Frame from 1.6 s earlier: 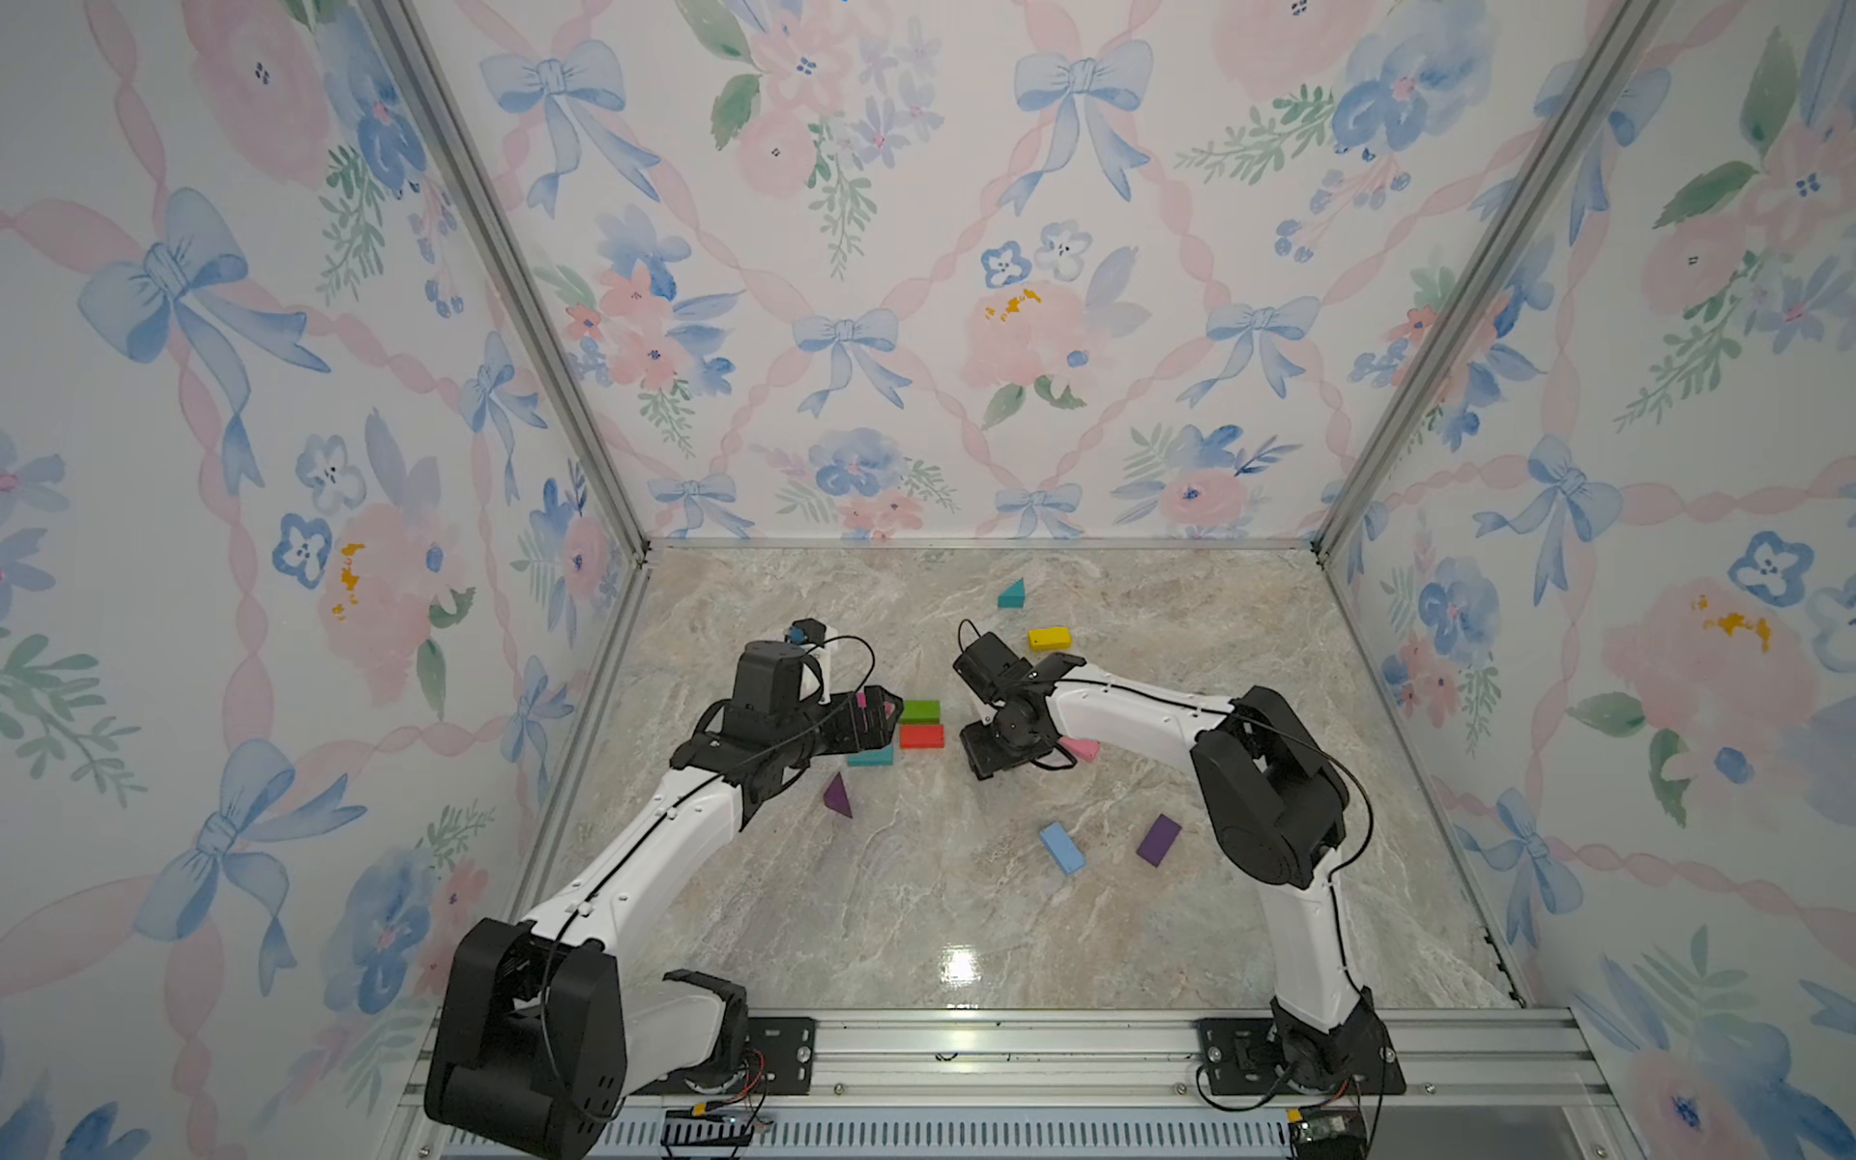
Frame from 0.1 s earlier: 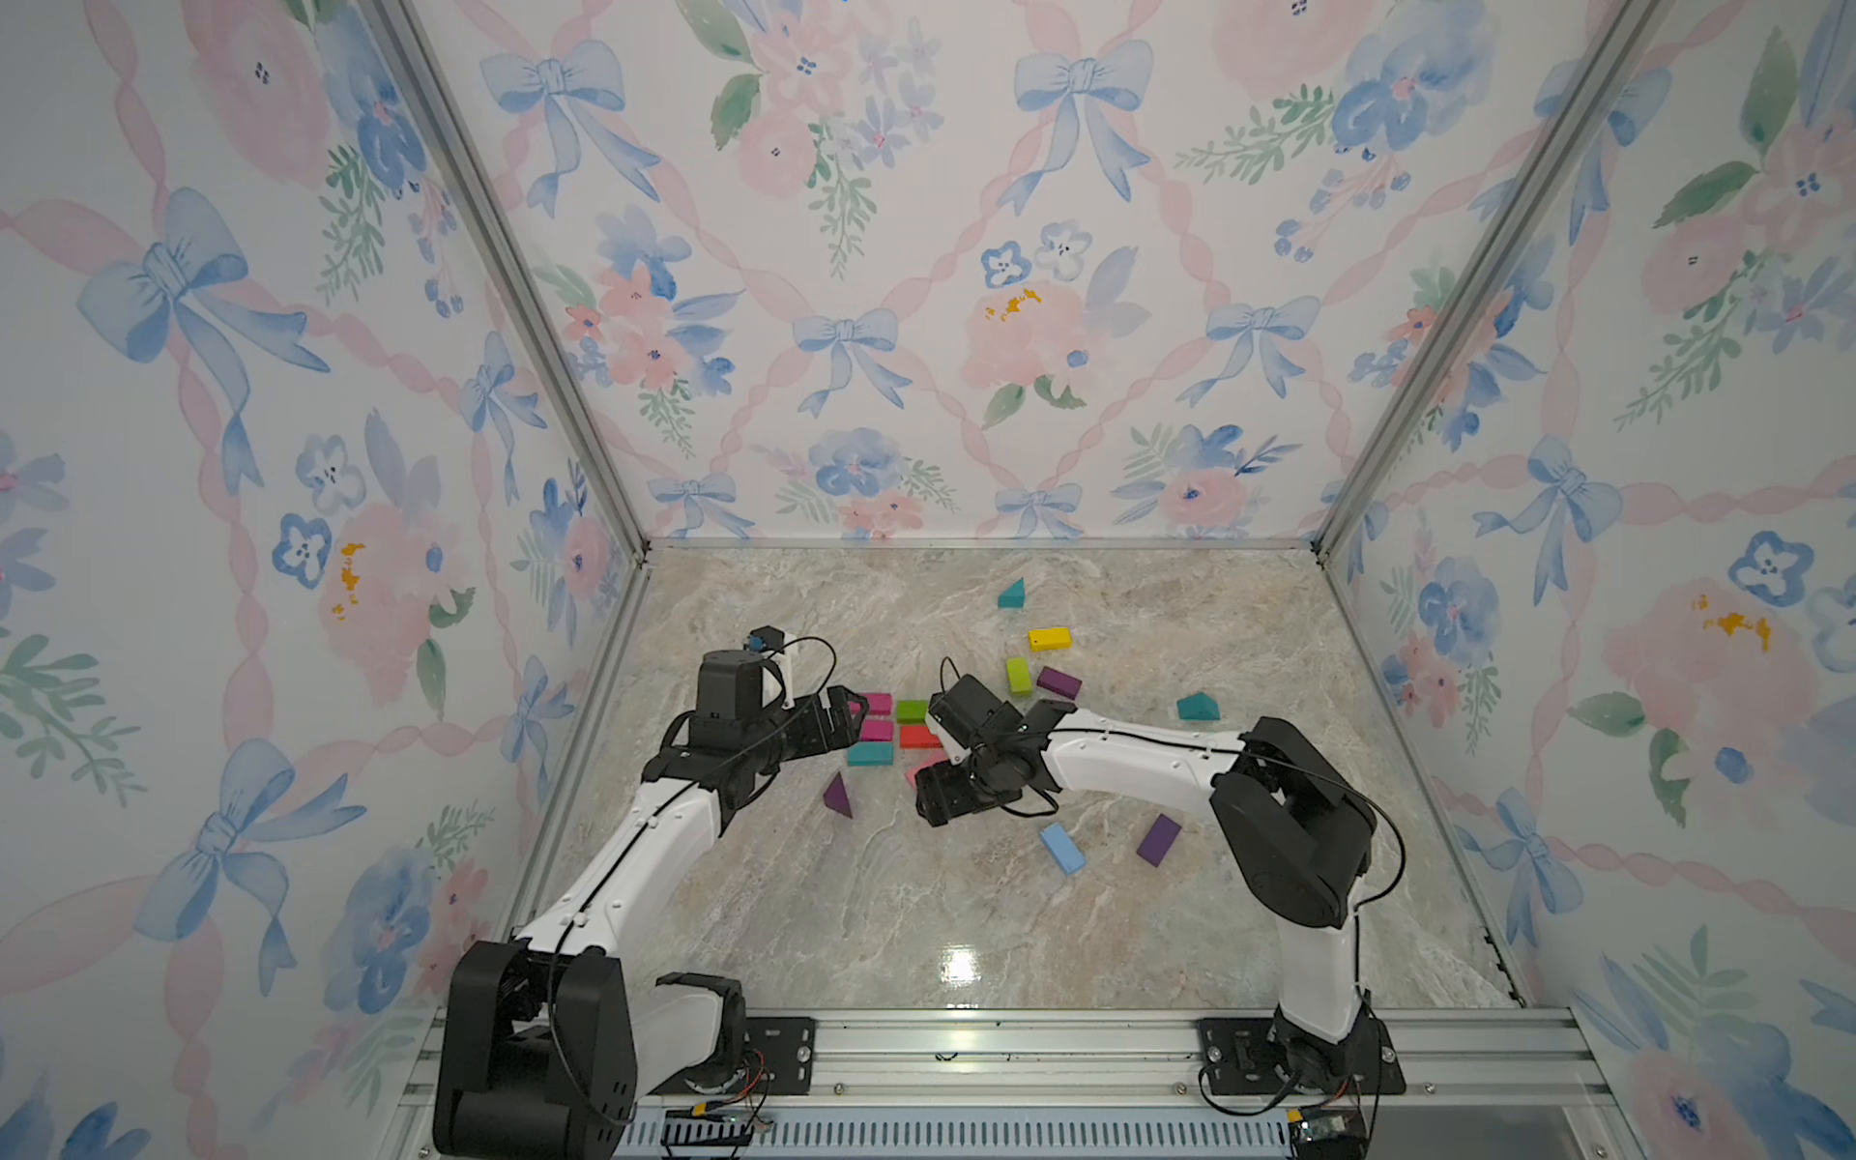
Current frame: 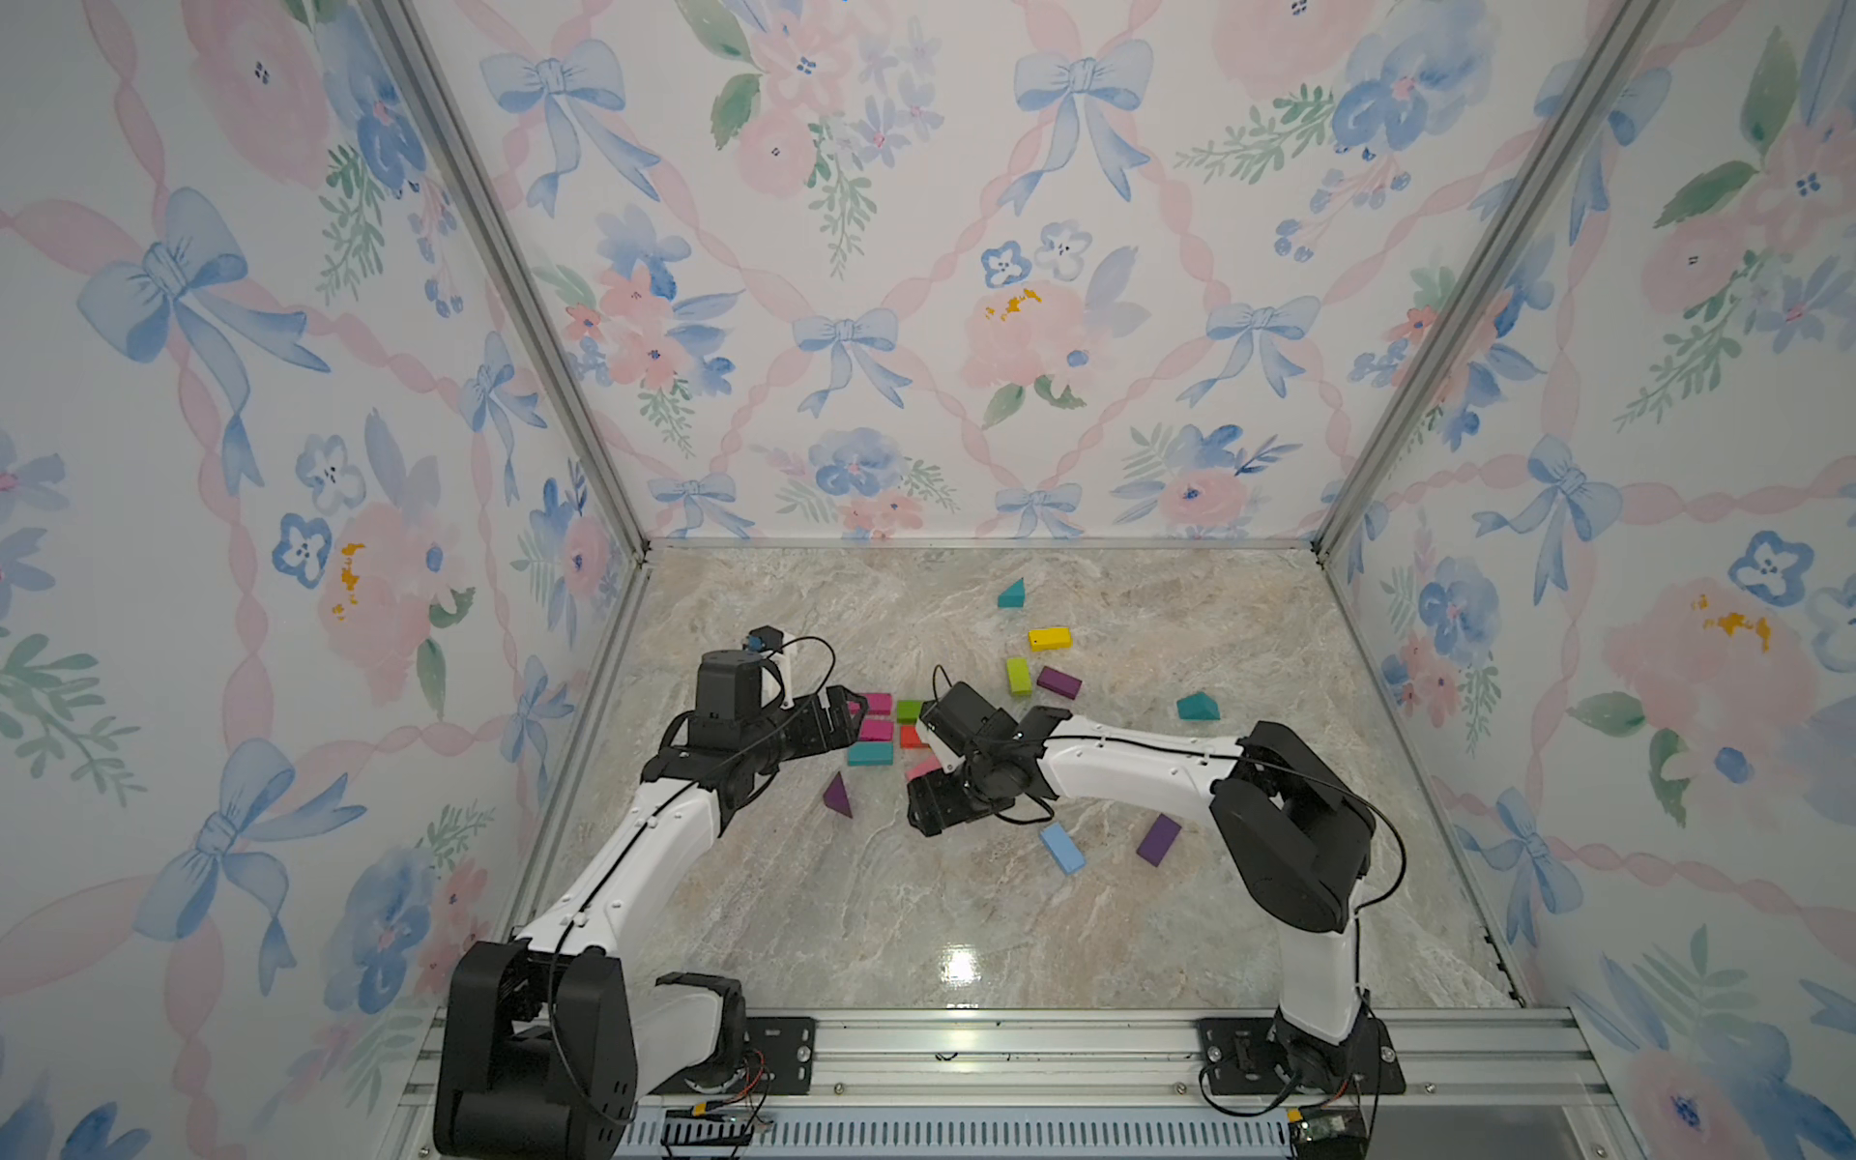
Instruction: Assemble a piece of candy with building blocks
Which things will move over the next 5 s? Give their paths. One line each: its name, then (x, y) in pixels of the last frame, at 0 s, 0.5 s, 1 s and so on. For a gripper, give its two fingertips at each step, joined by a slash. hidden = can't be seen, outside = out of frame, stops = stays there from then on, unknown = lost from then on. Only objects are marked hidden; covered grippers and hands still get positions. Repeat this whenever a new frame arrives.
robot's left gripper: (806, 718)/(865, 704) (806, 716)/(865, 702) (806, 718)/(865, 703) (806, 720)/(866, 705) (791, 719)/(852, 701) (808, 769)/(874, 756) (805, 781)/(873, 767) (803, 741)/(871, 727) (794, 737)/(860, 723) (782, 733)/(848, 717) (776, 719)/(841, 702)
robot's right gripper: (911, 819)/(961, 801) (889, 811)/(936, 797) (880, 792)/(925, 782) (877, 782)/(922, 772) (896, 792)/(944, 775) (962, 781)/(1015, 760) (961, 817)/(1011, 795) (891, 786)/(937, 773) (870, 772)/(916, 761) (855, 793)/(904, 778) (823, 783)/(871, 771)

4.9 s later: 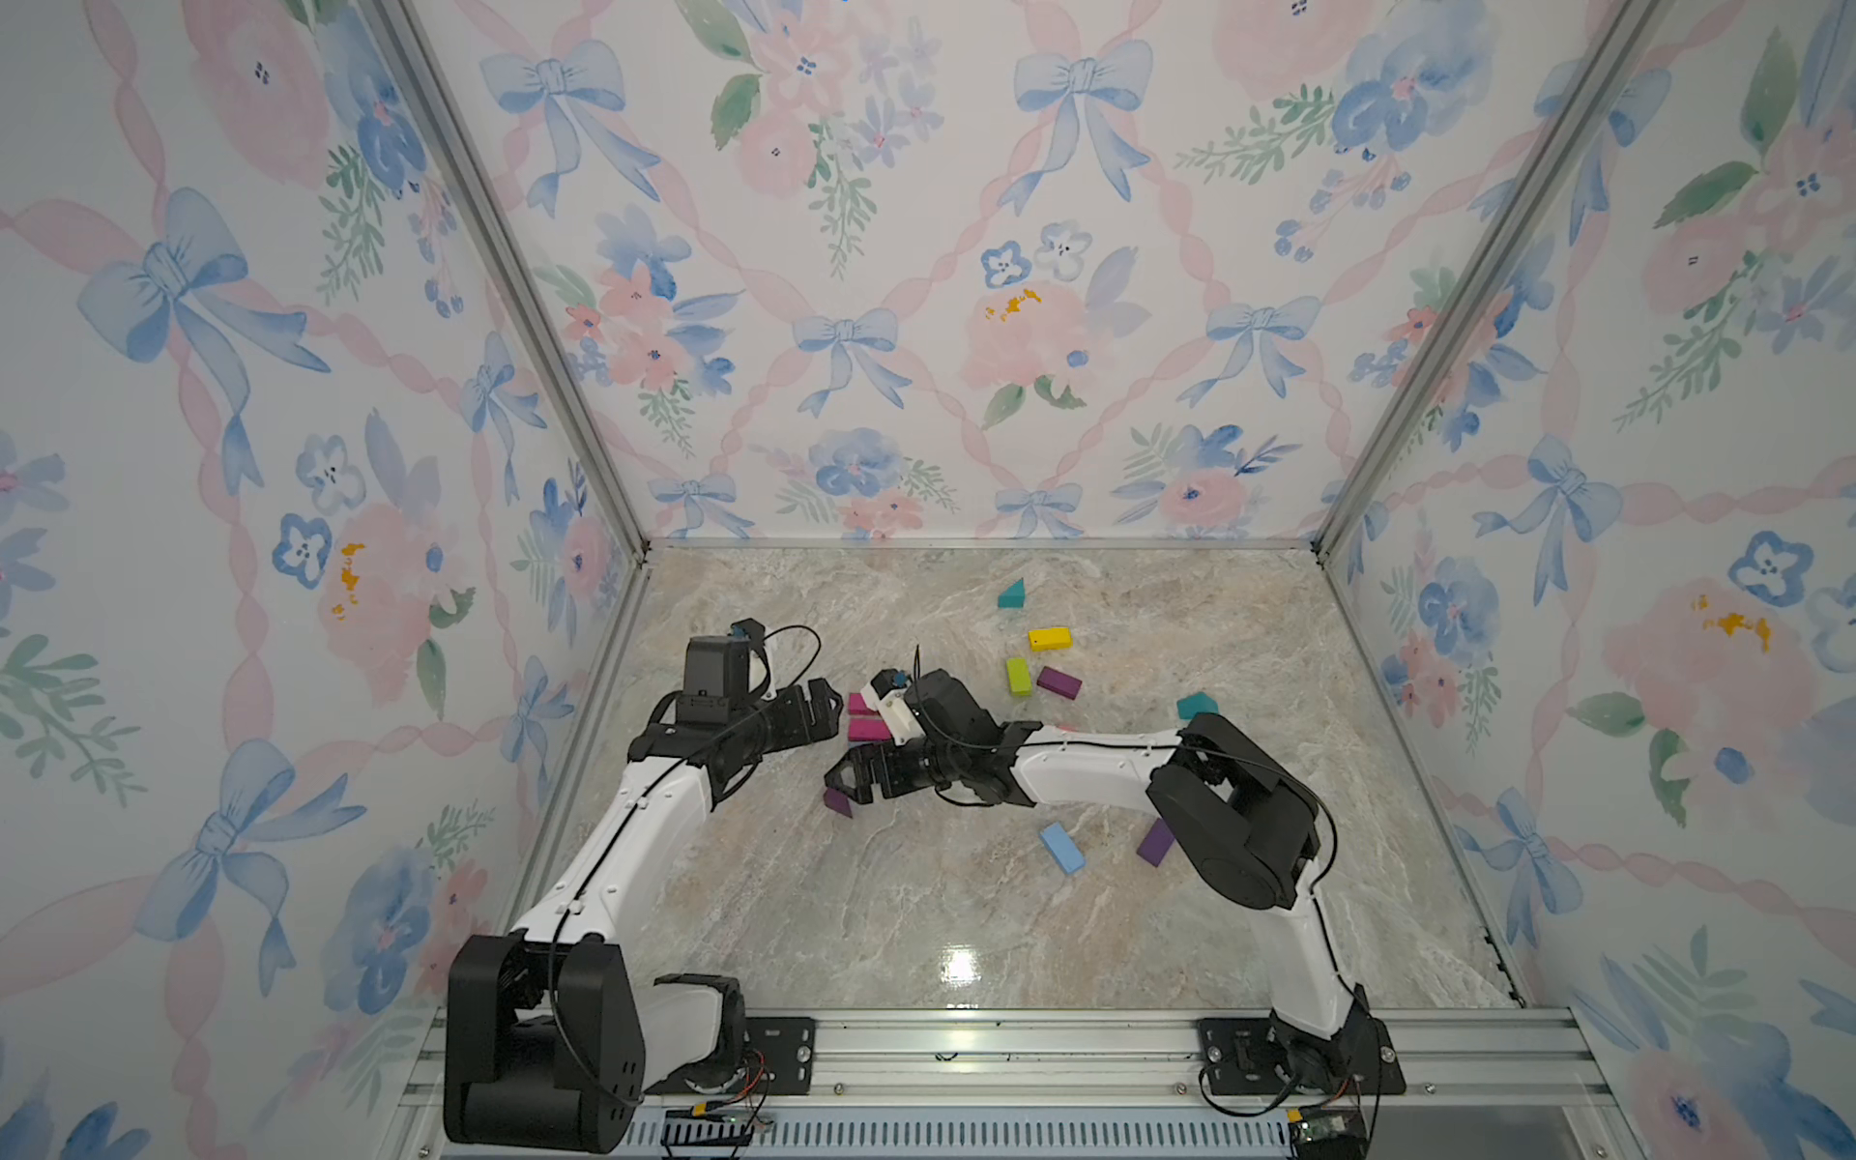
robot's left gripper: (776, 719)/(841, 702) (775, 719)/(839, 702) (775, 719)/(839, 702) (775, 714)/(840, 697) (818, 659)/(882, 649) (830, 643)/(894, 642) (811, 660)/(876, 665) (804, 681)/(868, 687) (805, 682)/(869, 689) (826, 666)/(892, 662) (845, 716)/(904, 693)
robot's right gripper: (826, 781)/(874, 768) (817, 780)/(865, 768) (817, 775)/(864, 763) (818, 773)/(865, 762) (874, 758)/(924, 736) (978, 772)/(1036, 751) (980, 771)/(1038, 749) (983, 770)/(1041, 748) (984, 768)/(1043, 746) (987, 766)/(1046, 744) (998, 760)/(1058, 739)

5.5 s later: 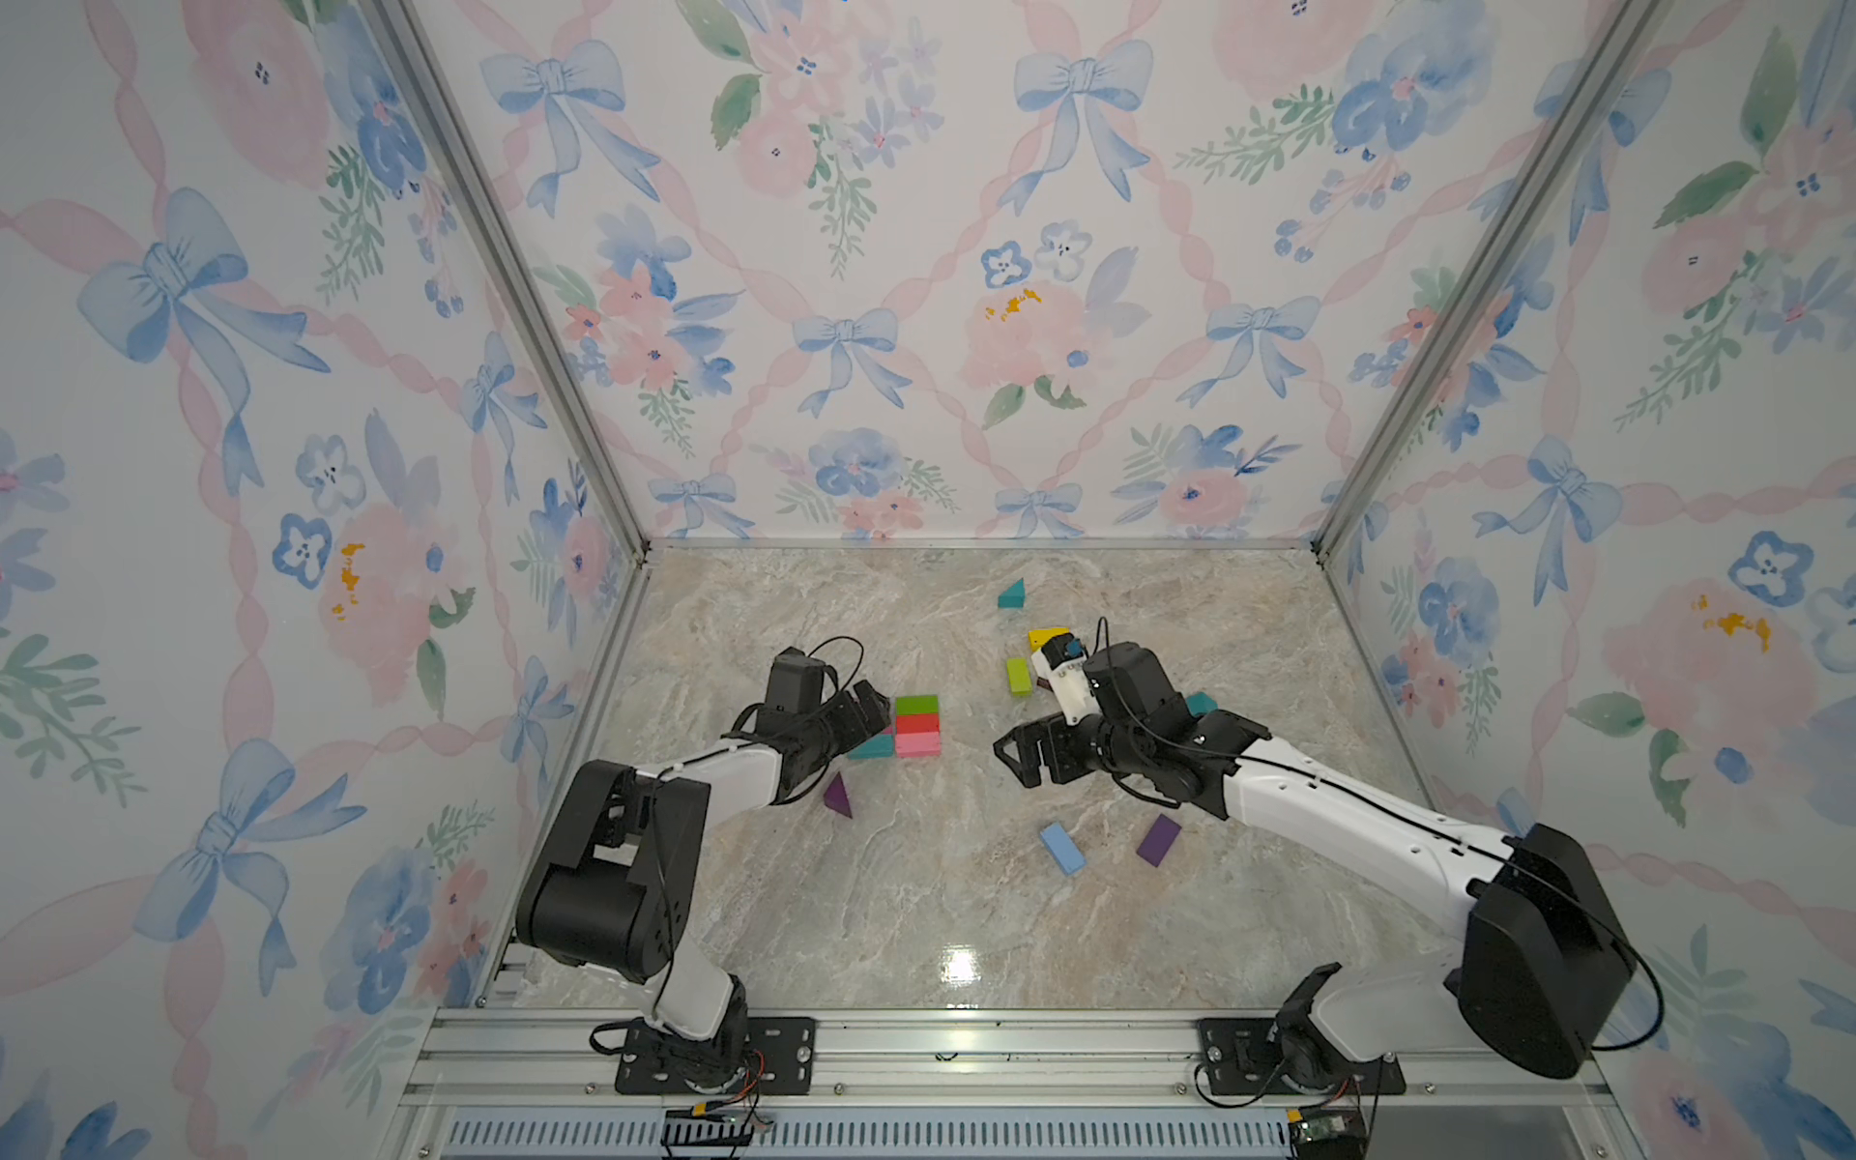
robot's left gripper: (835, 737)/(887, 703) (825, 741)/(865, 699) (826, 728)/(858, 683) (839, 713)/(870, 670) (846, 710)/(876, 667) (852, 709)/(881, 666) (854, 706)/(886, 663) (854, 644)/(909, 619) (878, 672)/(938, 660) (890, 677)/(950, 667) (895, 683)/(956, 674)
robot's right gripper: (998, 747)/(1058, 726) (1003, 750)/(1063, 728) (1014, 739)/(1073, 719) (1020, 738)/(1079, 719) (1033, 734)/(1093, 717) (1040, 736)/(1099, 720) stops

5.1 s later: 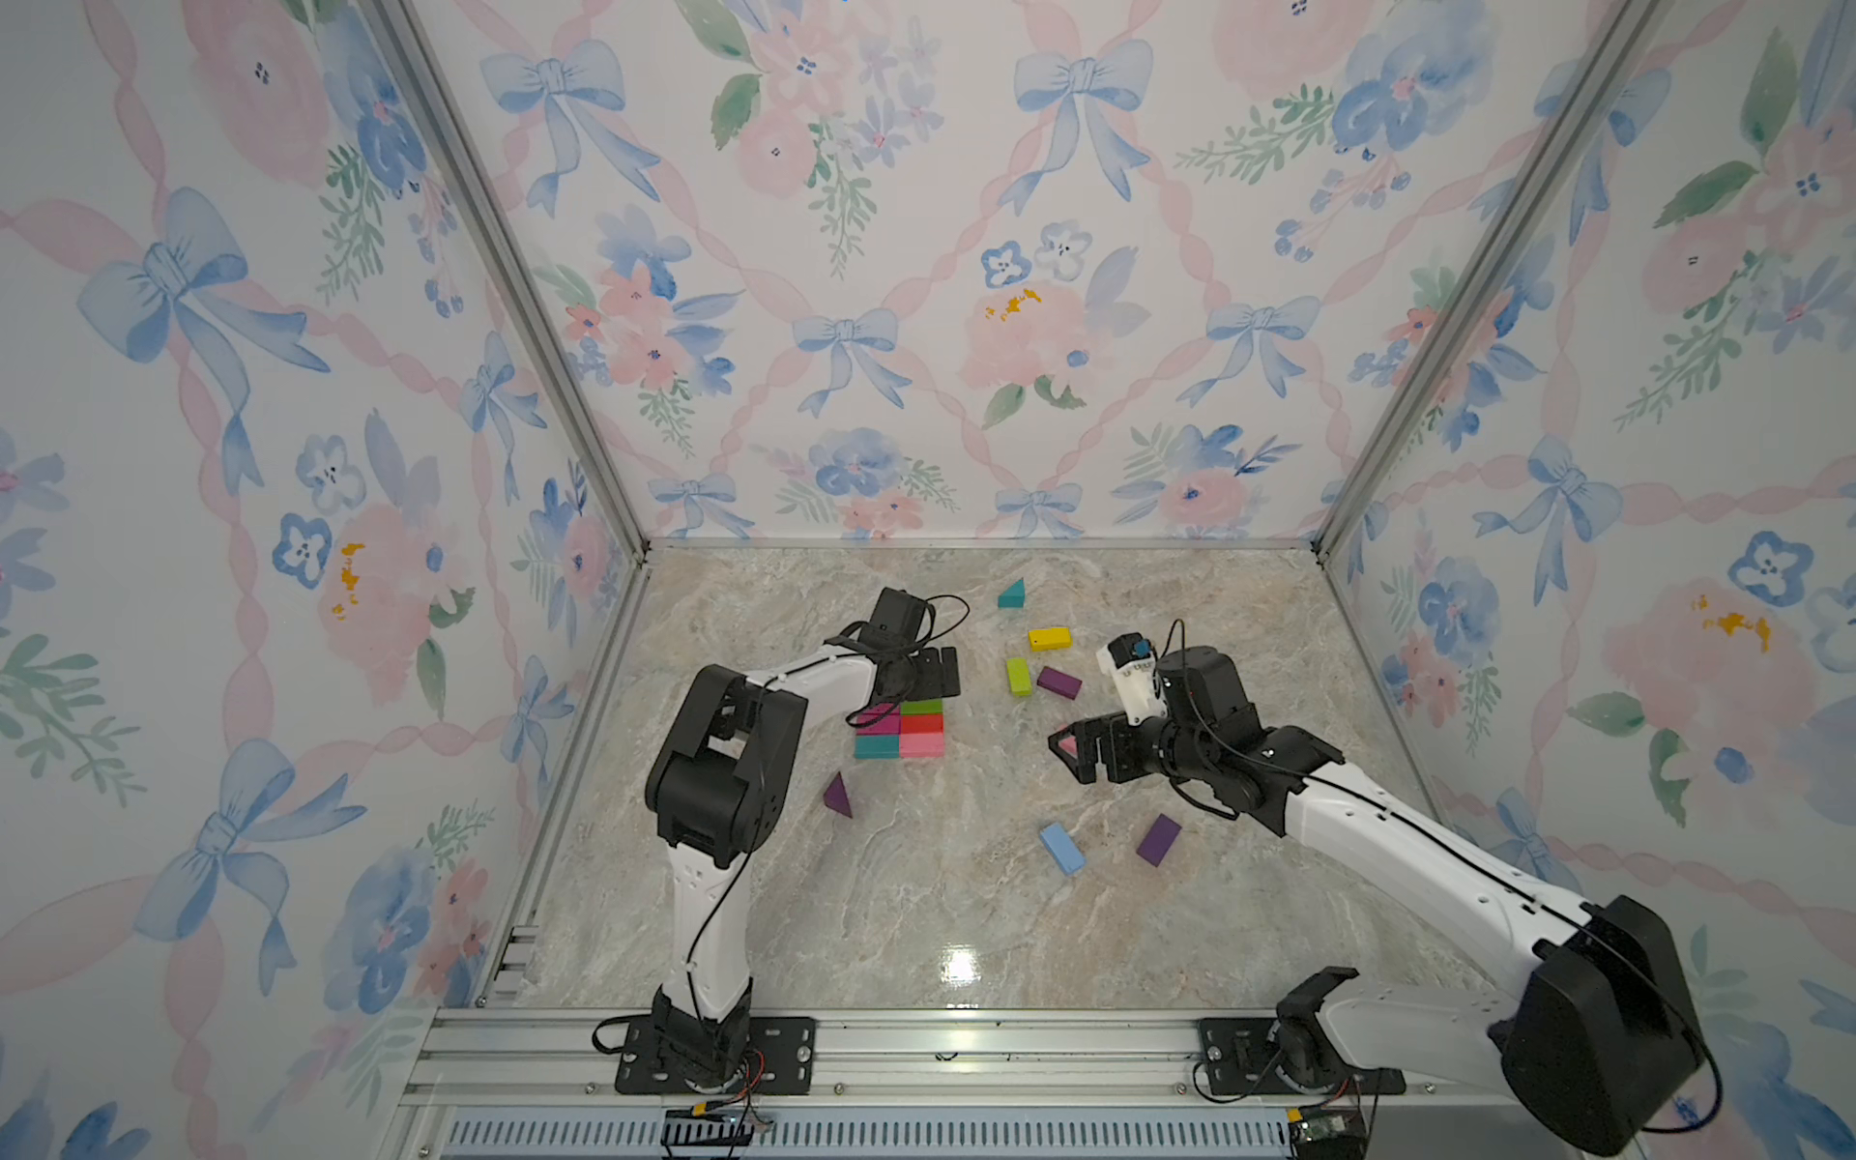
robot's left gripper: (894, 685)/(955, 677) (893, 686)/(954, 678) (844, 662)/(909, 655) (762, 712)/(830, 704) (777, 721)/(843, 715) (788, 721)/(852, 714) (778, 699)/(843, 703) (790, 709)/(834, 713) (795, 720)/(827, 724) (800, 717)/(821, 719) (809, 695)/(830, 695)
robot's right gripper: (1052, 741)/(1112, 726) (1053, 740)/(1113, 725) (1051, 746)/(1110, 728) (1009, 787)/(1063, 756) (1006, 791)/(1058, 759) (1011, 785)/(1064, 755) stops

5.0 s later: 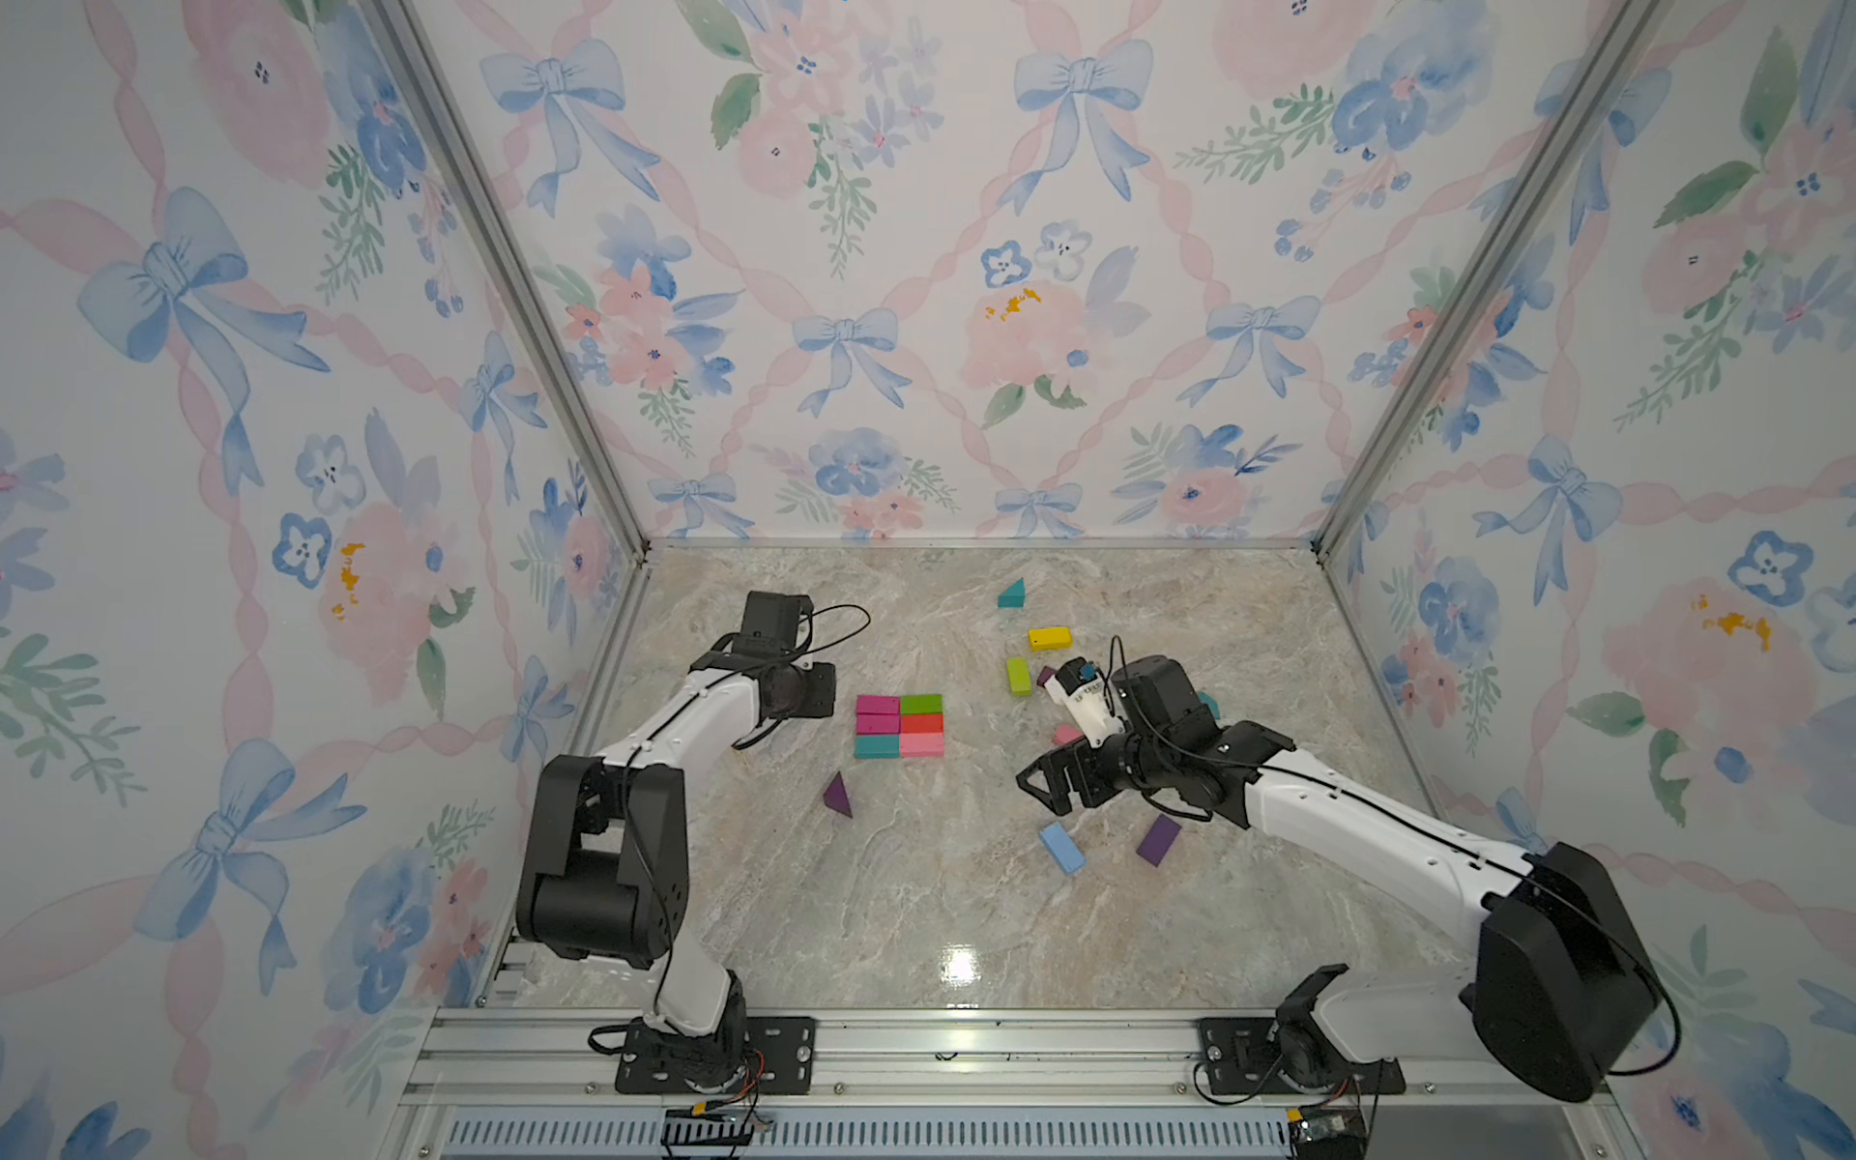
robot's left gripper: (809, 695)/(830, 695) (923, 736)/(940, 737) (959, 763)/(973, 764) (964, 768)/(976, 767) (966, 765)/(978, 764) (966, 764)/(978, 762) (966, 762)/(979, 760) (967, 760)/(981, 758) (919, 715)/(937, 712) (887, 688)/(911, 685) (876, 684)/(902, 681)
robot's right gripper: (1021, 780)/(1073, 752) (1016, 766)/(1065, 729) (992, 792)/(1031, 737) (975, 790)/(1006, 737) (968, 782)/(990, 742) (969, 780)/(989, 744) (972, 775)/(989, 745) (980, 774)/(997, 746) (1003, 758)/(1023, 736) (968, 702)/(988, 687) (964, 687)/(985, 674)

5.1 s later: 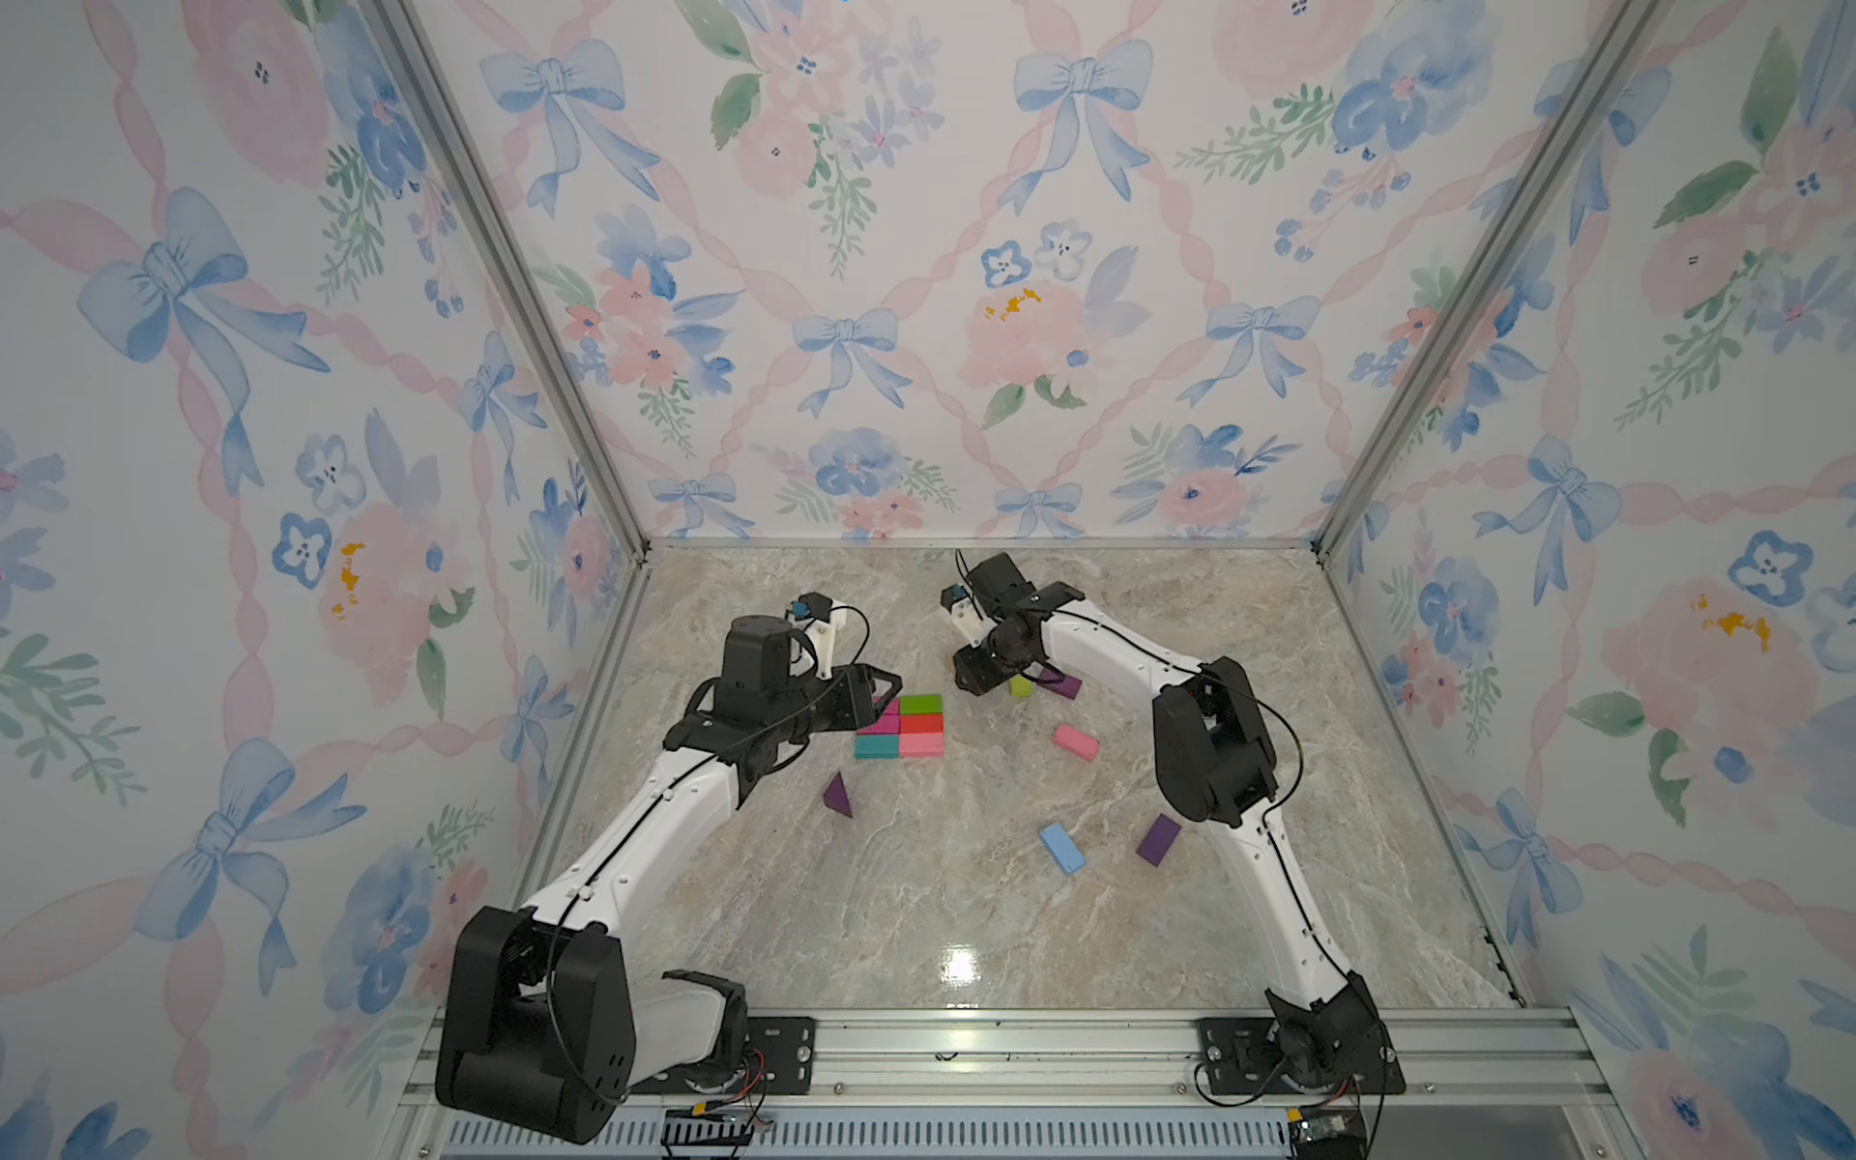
robot's left gripper: (874, 686)/(900, 683) (863, 689)/(892, 686) (851, 687)/(905, 683) (906, 648)/(971, 652) (929, 652)/(992, 652) (929, 660)/(987, 660) (942, 654)/(982, 653) (929, 653)/(966, 652) (887, 664)/(925, 661) stops
robot's right gripper: (961, 682)/(982, 670) (953, 677)/(981, 662) (961, 691)/(996, 674) (1041, 683)/(1096, 673) (1052, 737)/(1108, 723) (1054, 733)/(1110, 719) (1062, 726)/(1117, 715) stops

